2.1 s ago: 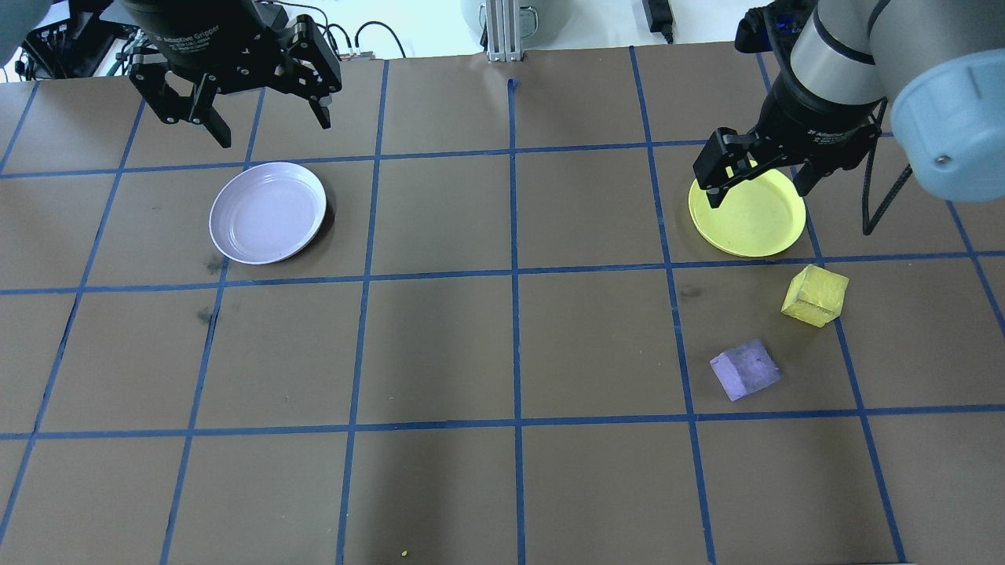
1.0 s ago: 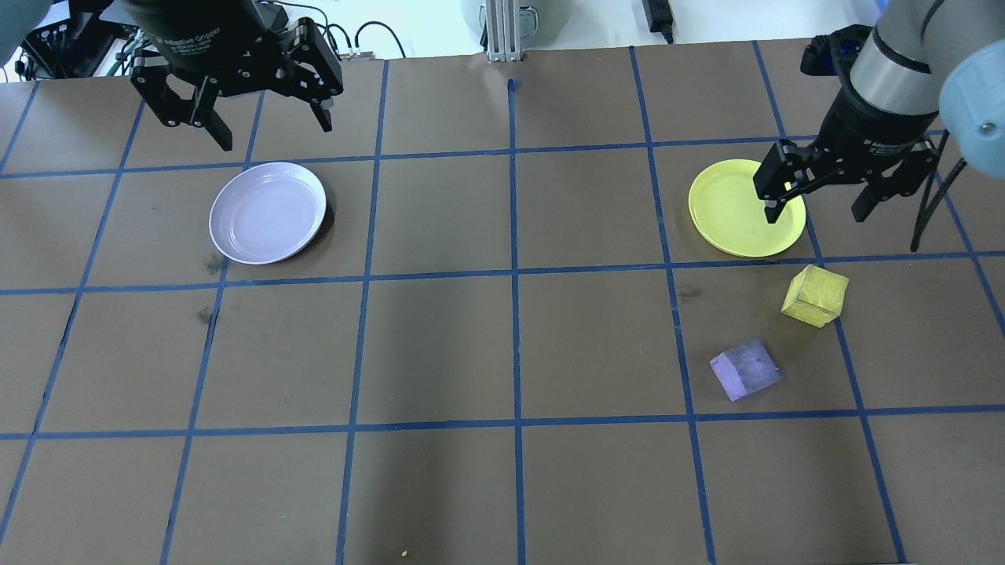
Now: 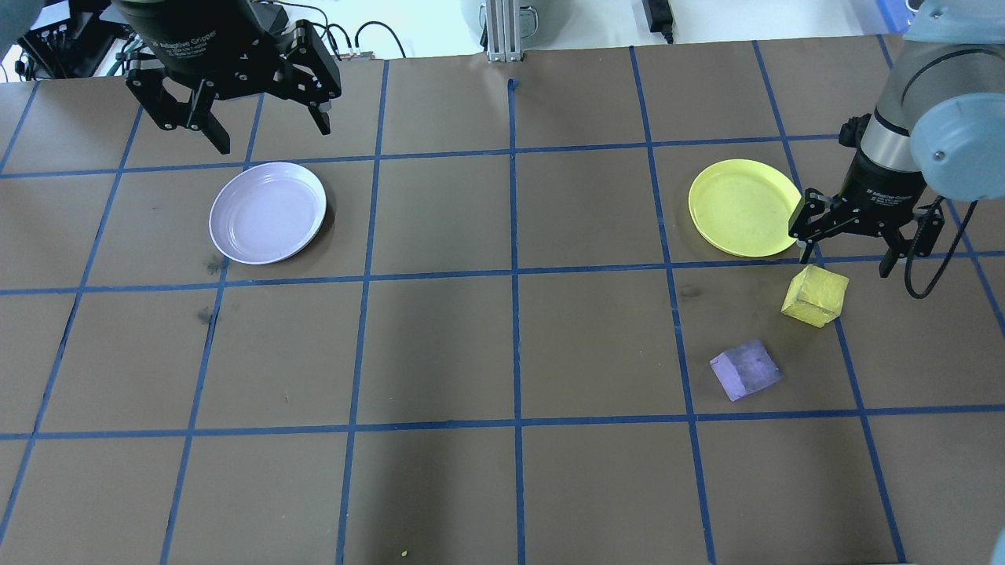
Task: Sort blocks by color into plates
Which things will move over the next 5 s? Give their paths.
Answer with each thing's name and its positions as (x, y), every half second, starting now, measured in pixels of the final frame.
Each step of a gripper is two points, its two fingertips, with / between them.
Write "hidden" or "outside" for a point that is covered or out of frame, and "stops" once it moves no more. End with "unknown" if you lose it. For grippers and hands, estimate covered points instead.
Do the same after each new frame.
yellow foam block: (815, 295) (815, 295) (815, 295) (815, 295) (815, 295) (814, 291) (817, 267) (814, 219) (769, 179) (750, 193) (746, 199)
robot's right gripper: (807, 261)/(883, 274) (801, 267)/(872, 278) (799, 277)/(868, 290) (799, 285)/(866, 299) (794, 296)/(839, 306) (815, 289)/(815, 289) (820, 268)/(820, 268) (811, 204)/(811, 204) (753, 170)/(785, 172) (726, 191)/(781, 194) (729, 206)/(789, 207)

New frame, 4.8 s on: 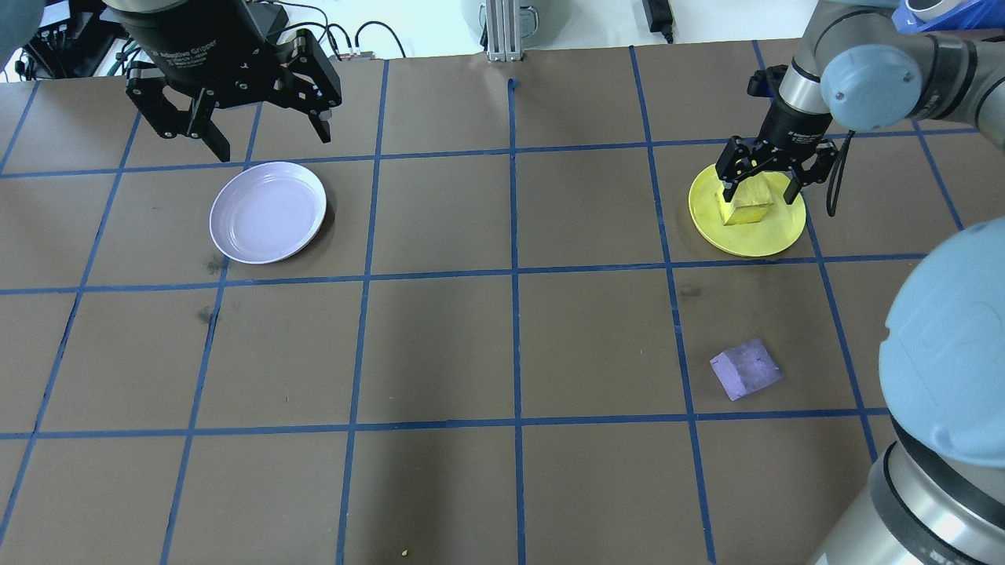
purple foam block: (746, 370) (746, 370) (746, 370) (746, 370) (746, 370) (746, 370) (746, 370) (742, 363) (695, 304) (569, 285) (467, 293)
robot's left gripper: (230, 154)/(323, 137) (230, 155)/(323, 138) (230, 155)/(323, 138) (229, 155)/(322, 138) (225, 161)/(319, 144) (222, 165)/(316, 150) (221, 165)/(316, 150) (221, 165)/(316, 150) (221, 165)/(316, 150) (211, 160)/(306, 148) (191, 157)/(288, 152)
robot's right gripper: (729, 199)/(786, 201) (721, 236)/(779, 232) (720, 313)/(778, 299) (719, 348)/(775, 332) (730, 364)/(785, 344) (727, 372)/(782, 354) (745, 377)/(753, 374) (744, 370)/(744, 370) (708, 305)/(708, 305) (578, 271)/(578, 271) (459, 295)/(459, 295)

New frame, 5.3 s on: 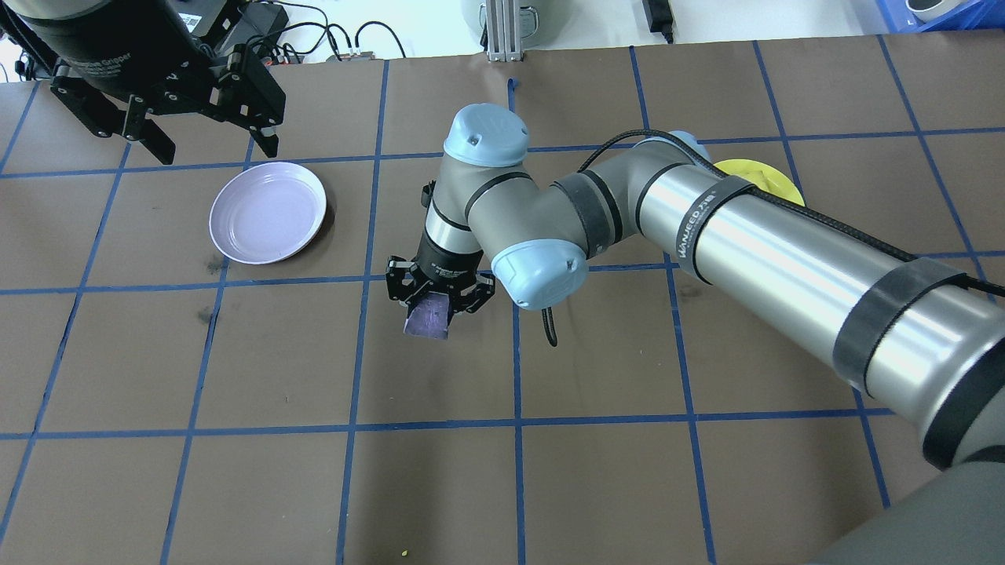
purple foam block: (429, 314) (407, 317) (404, 309) (404, 308) (404, 308) (404, 308) (404, 308) (404, 308) (404, 308) (401, 309) (390, 307)
robot's left gripper: (175, 156)/(271, 151) (169, 156)/(266, 150) (169, 157)/(266, 151) (199, 151)/(289, 145) (273, 186)/(347, 184) (325, 249)/(390, 250) (351, 290)/(409, 293) (359, 305)/(415, 308) (366, 309)/(421, 310) (397, 319)/(400, 319) (387, 319)/(387, 319)
robot's right gripper: (407, 311)/(449, 319) (387, 309)/(448, 322) (396, 285)/(457, 300) (495, 235)/(558, 244) (669, 212)/(733, 201) (728, 191)/(805, 176) (735, 189)/(817, 179) stops

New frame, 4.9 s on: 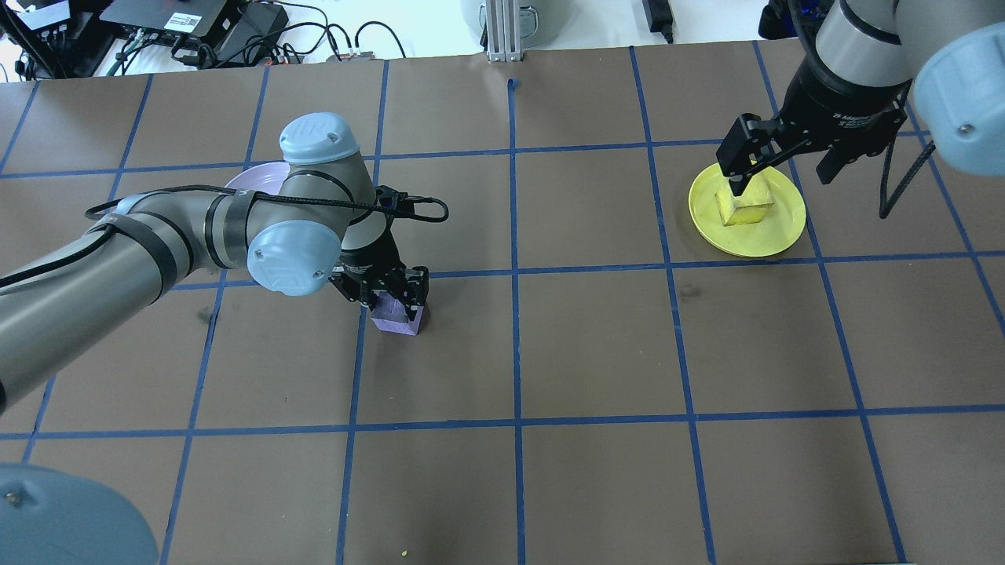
purple foam block: (397, 309) (364, 298) (274, 209) (261, 204) (265, 200) (264, 206) (269, 224) stops
robot's left gripper: (394, 317)/(394, 317) (340, 277)/(340, 277) (273, 213)/(273, 213) (256, 209)/(264, 209) (249, 204)/(280, 205) (243, 208)/(284, 208) (239, 203)/(280, 203) (239, 182)/(288, 180) (291, 183)/(352, 176) (273, 185)/(349, 176) (254, 181)/(347, 167)

